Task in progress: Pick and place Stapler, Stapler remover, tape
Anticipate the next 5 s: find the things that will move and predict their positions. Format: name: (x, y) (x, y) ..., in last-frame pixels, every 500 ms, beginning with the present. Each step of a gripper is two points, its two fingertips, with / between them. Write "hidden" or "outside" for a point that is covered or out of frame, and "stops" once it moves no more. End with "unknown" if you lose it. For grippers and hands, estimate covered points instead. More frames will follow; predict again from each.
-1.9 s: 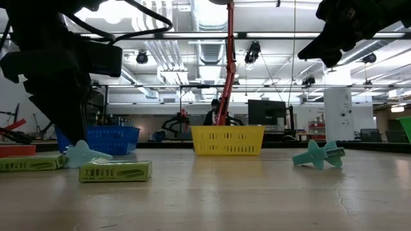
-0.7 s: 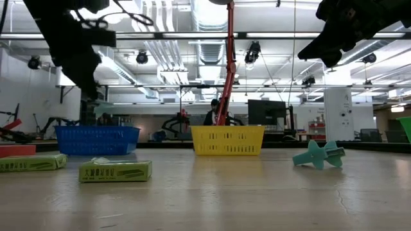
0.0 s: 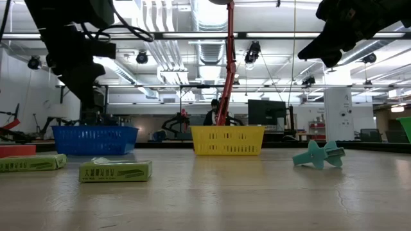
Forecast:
robot's left gripper: (91, 101)/(92, 102) (108, 80)/(110, 80) (124, 72)/(127, 71) (125, 81)/(128, 80) (134, 75)/(137, 74) (139, 75)/(141, 73) (151, 80)/(154, 77) (147, 85)/(148, 81) (153, 87)/(154, 83) stops

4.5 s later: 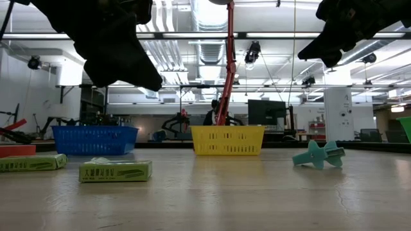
green stapler box: (116, 171) (116, 171) (116, 171) (116, 171) (116, 171) (116, 171) (116, 171) (116, 171) (116, 171) (126, 169) (140, 166)
robot's left gripper: (155, 87)/(156, 82) (156, 87)/(157, 82) (154, 87)/(154, 83) (140, 90)/(139, 84) (127, 125)/(112, 107) (121, 98)/(105, 76) (175, 51)/(168, 34) (138, 103)/(118, 86) (132, 165)/(109, 163) (129, 180)/(112, 187) (151, 162)/(144, 167)

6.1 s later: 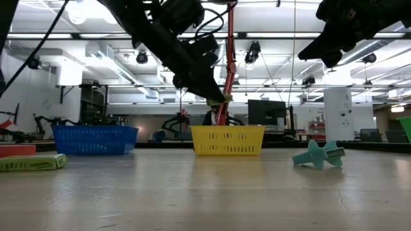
green stapler box: (32, 163) (32, 163) (32, 163) (32, 163) (32, 163) (32, 163) (32, 163) (32, 163) (74, 156) (173, 103) (196, 99)
robot's left gripper: (217, 97)/(221, 97) (219, 102)/(223, 101) (213, 98)/(219, 95) (140, 85)/(133, 76) (58, 119)/(40, 113) (53, 142)/(36, 141) (50, 154)/(34, 154) (53, 172)/(38, 177) (88, 154)/(81, 156) (178, 100)/(180, 101) (204, 88)/(210, 86)

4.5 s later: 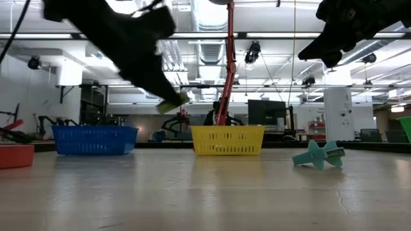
green stapler box: (173, 103) (196, 99) (213, 103) (217, 111) hidden hidden hidden hidden hidden hidden hidden
teal staple remover: (319, 155) (319, 155) (319, 155) (319, 155) (319, 155) (319, 155) (319, 155) (319, 155) (319, 155) (315, 156) (280, 151)
robot's left gripper: (178, 100)/(180, 101) (204, 88)/(210, 86) (213, 101)/(219, 99) (219, 105)/(225, 102) (237, 85)/(242, 77) (252, 58)/(249, 50) (291, 84)/(289, 80) (306, 137)/(304, 144) (304, 139)/(302, 145) (305, 148)/(305, 151) (286, 146)/(286, 146)

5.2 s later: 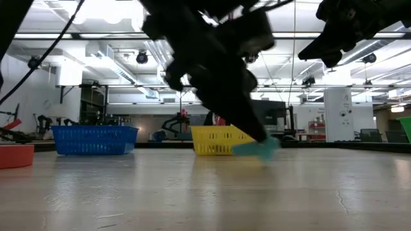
teal staple remover: (258, 148) (161, 107) (118, 107) (104, 112) hidden hidden hidden hidden hidden hidden hidden
robot's left gripper: (253, 137)/(253, 137) (163, 97)/(162, 97) (118, 93)/(118, 93) (107, 101)/(107, 101) (107, 100)/(108, 100) (117, 87)/(119, 87) (132, 52)/(133, 46) (125, 69)/(127, 64) (129, 63)/(130, 54) (119, 50)/(113, 36) (113, 57)/(107, 45)

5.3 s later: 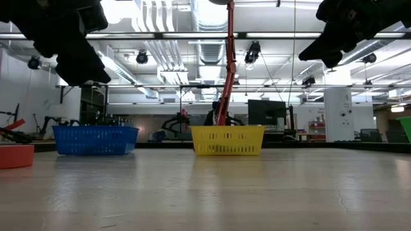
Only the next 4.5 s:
red tape roll: (13, 157) (13, 157) (13, 157) (13, 157) (13, 157) (13, 157) (13, 156) (17, 153) (39, 141) (62, 128)
robot's left gripper: (106, 77)/(101, 66) (106, 49)/(95, 32) (46, 71)/(26, 47) outside outside outside outside outside (21, 142)/(15, 142) (63, 126)/(59, 124)

